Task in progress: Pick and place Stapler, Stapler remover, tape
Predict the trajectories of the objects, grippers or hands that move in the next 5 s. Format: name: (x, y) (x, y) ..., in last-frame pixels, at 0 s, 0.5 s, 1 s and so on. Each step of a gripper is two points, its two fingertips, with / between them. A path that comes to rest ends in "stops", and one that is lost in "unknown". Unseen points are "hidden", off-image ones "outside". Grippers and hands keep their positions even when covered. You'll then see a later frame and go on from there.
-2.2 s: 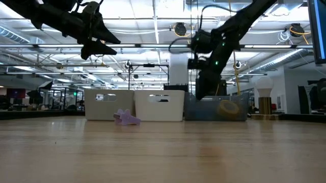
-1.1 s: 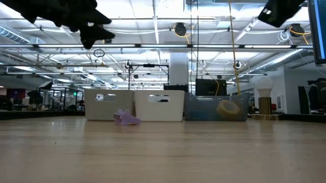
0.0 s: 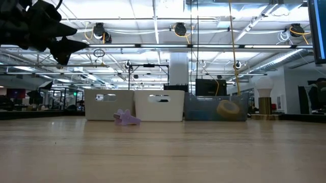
orange tape roll: hidden hidden hidden hidden hidden (221, 20) (205, 46) (201, 79) (203, 99) (205, 104) (206, 107)
robot's left gripper: (86, 45)/(76, 32) (86, 44)/(77, 31) (86, 45)/(77, 31) (87, 45)/(78, 31) (87, 45)/(78, 30) (87, 45)/(78, 30) (88, 37)/(79, 22) stops
robot's right gripper: outside outside outside outside outside (226, 20)/(225, 23) (203, 53)/(204, 54) (200, 83)/(201, 83) (202, 102)/(203, 102) (206, 106)/(207, 106) (205, 106)/(207, 105)

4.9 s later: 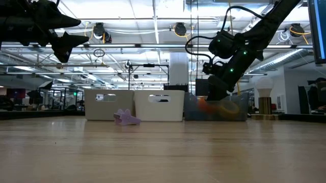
robot's right gripper: (206, 106)/(207, 105) (203, 97)/(205, 97) (208, 48)/(207, 54) outside/(250, 16) outside outside outside outside outside outside outside

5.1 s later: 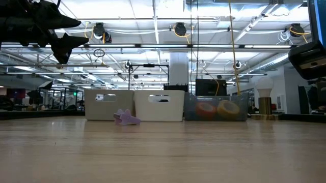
pale blue staple remover: hidden hidden hidden (325, 125) (300, 98) (274, 70) (234, 63) (190, 61) (156, 62) (158, 77) (160, 91)
robot's right gripper: outside outside outside outside outside (293, 72)/(293, 72) (203, 24)/(203, 24) (180, 31)/(180, 31) (161, 62)/(161, 62) (160, 84)/(160, 84) (164, 97)/(164, 97)

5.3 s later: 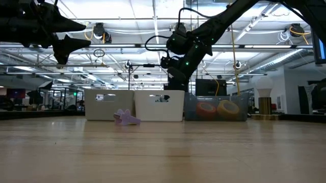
robot's left gripper: (91, 42)/(86, 28) (91, 42)/(86, 28) (91, 42)/(86, 28) (91, 41)/(86, 27) (92, 35)/(86, 19) (99, 21)/(94, 5) (118, 19)/(116, 2) (116, 55)/(118, 40) (115, 76)/(121, 63) (126, 72)/(131, 59) (130, 70)/(135, 56)
robot's right gripper: (165, 98)/(165, 98) (166, 99)/(167, 99) (158, 82)/(159, 82) (170, 37)/(170, 38) (206, 34)/(206, 34) (229, 35)/(229, 35) (238, 41)/(238, 41) (242, 46)/(242, 46) (243, 42)/(243, 42) (244, 29)/(244, 29) (244, 38)/(244, 38)

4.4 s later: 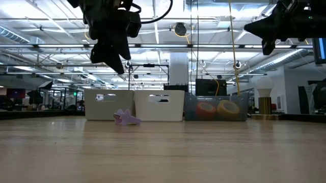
purple staple remover: (126, 118) (126, 118) (126, 118) (126, 118) (126, 118) (126, 118) (126, 118) (125, 118) (138, 99) (153, 76) (165, 58)
robot's left gripper: (123, 74)/(129, 61) (130, 70)/(135, 56) (130, 70)/(135, 56) (124, 76)/(130, 65) (118, 104)/(125, 102) (119, 107)/(125, 106) (114, 117)/(121, 117) (119, 117)/(121, 116) (120, 115)/(120, 115) (150, 56)/(150, 55) (160, 62)/(160, 62)
robot's right gripper: (244, 28)/(244, 28) (244, 31)/(244, 31) (243, 62)/(243, 62) stops

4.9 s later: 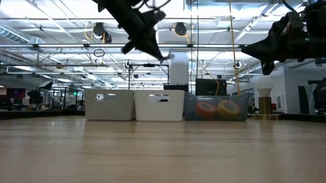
robot's left gripper: (162, 55)/(162, 55) (156, 91)/(156, 91) (155, 106)/(155, 106) (157, 104)/(157, 104) (160, 88)/(163, 86) (134, 39)/(136, 36) (114, 0)/outside (92, 7)/outside (77, 17)/(72, 8) (70, 31)/(66, 24) (71, 48)/(67, 42)
robot's right gripper: (242, 60)/(242, 60) (242, 61)/(242, 61) (242, 61)/(242, 61) (242, 61)/(242, 61) (242, 61)/(242, 61) (242, 61)/(242, 61) (243, 57)/(243, 57) (246, 54)/(245, 54) stops

